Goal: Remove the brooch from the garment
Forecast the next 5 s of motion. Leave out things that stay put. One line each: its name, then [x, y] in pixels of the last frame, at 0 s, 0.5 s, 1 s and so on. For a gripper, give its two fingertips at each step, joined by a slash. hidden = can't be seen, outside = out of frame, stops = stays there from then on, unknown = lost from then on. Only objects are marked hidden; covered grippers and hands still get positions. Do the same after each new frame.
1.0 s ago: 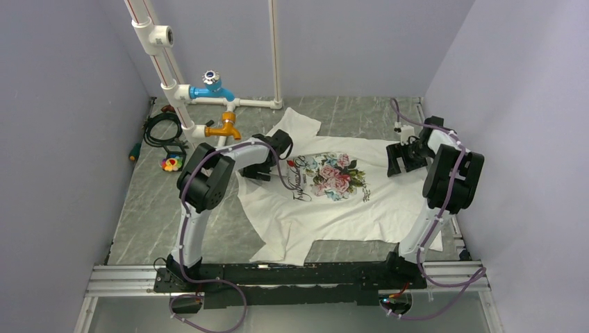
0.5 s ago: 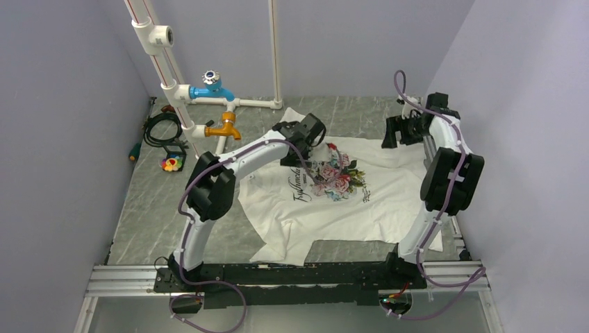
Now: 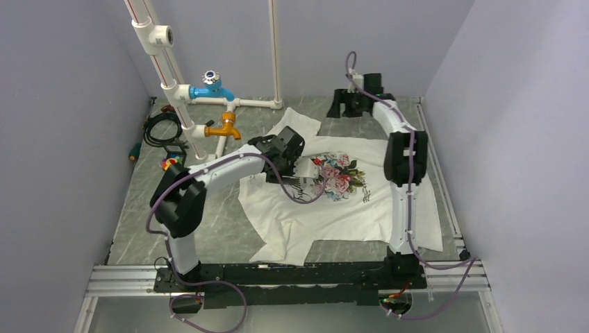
white floral T-shirt: [335, 190] [335, 190] [335, 190] [336, 188] [339, 184] [341, 182] stops
robot's left gripper: [279, 156]/[276, 177] [277, 166]/[274, 187] [274, 165]/[273, 186] [268, 163]/[267, 184] [262, 160]/[264, 181] [274, 169]/[275, 190] [275, 169]/[276, 191] [276, 169]/[277, 190] [274, 172]/[275, 193] [267, 184]/[267, 205] [269, 192]/[268, 213]
robot's right gripper: [327, 116]/[341, 116] [300, 121]/[309, 122] [298, 119]/[306, 120] [305, 110]/[313, 111] [324, 92]/[330, 98] [327, 85]/[339, 89] [392, 101]/[404, 99] [393, 141]/[402, 138] [394, 148]/[401, 146] [401, 132]/[412, 129] [399, 124]/[419, 119]

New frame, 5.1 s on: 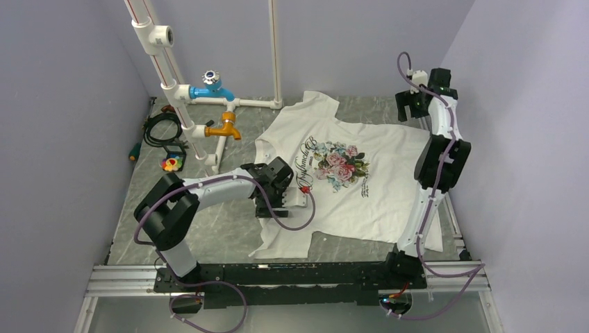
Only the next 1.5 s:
robot's left gripper: [268, 194]/[266, 214] [262, 195]/[259, 216] [258, 182]/[261, 209] [224, 182]/[238, 207]
robot's right gripper: [399, 120]/[420, 114] [389, 148]/[409, 143] [382, 166]/[402, 157] [375, 184]/[395, 173]

